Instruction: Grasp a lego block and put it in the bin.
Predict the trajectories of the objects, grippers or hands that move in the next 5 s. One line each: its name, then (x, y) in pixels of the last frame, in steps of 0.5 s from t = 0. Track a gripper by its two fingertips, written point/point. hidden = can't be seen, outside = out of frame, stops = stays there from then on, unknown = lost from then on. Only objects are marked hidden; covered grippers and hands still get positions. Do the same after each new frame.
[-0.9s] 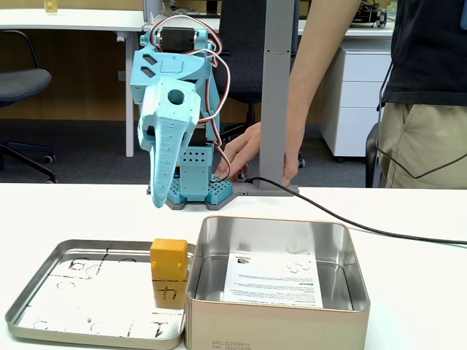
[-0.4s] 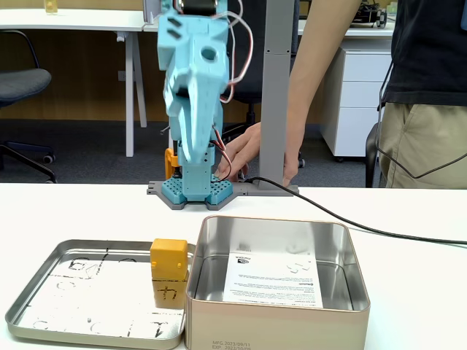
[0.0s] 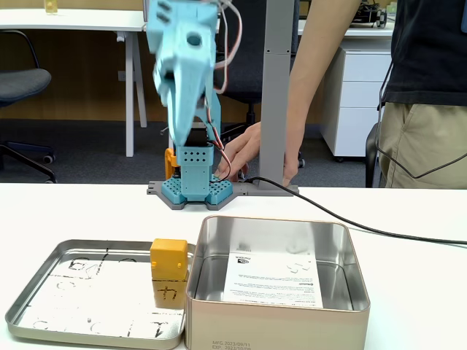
yellow lego block: (169, 260) (169, 260) (169, 260) (169, 260) (169, 260) (169, 260) (169, 260) (169, 260) (168, 262) (169, 259) (167, 225)
gripper: (173, 147)/(173, 148) (181, 135)/(181, 135) (191, 178)/(190, 178) (191, 199)/(191, 199) (187, 205)/(186, 203) (178, 244)/(177, 237) (169, 272)/(170, 259) (163, 288)/(164, 272) (165, 288)/(166, 282) (167, 284)/(167, 279) (165, 251)/(165, 248)

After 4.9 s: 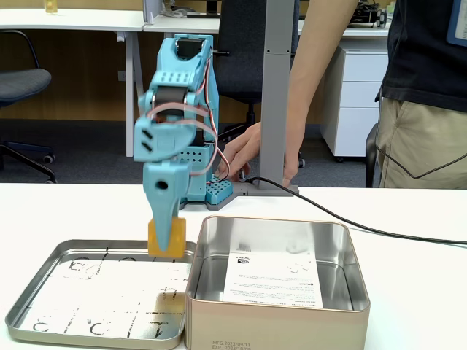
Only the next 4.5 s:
yellow lego block: (167, 237) (168, 177) (290, 211) (293, 267) (285, 265) (275, 292) stops
gripper: (166, 262)/(166, 259) (167, 193)/(167, 196) (299, 224)/(293, 226) (310, 291)/(303, 289) (299, 290)/(293, 287) (286, 272)/(272, 264) (189, 230)/(190, 231) (174, 183)/(174, 184) (159, 175)/(159, 176) (149, 165)/(149, 166)

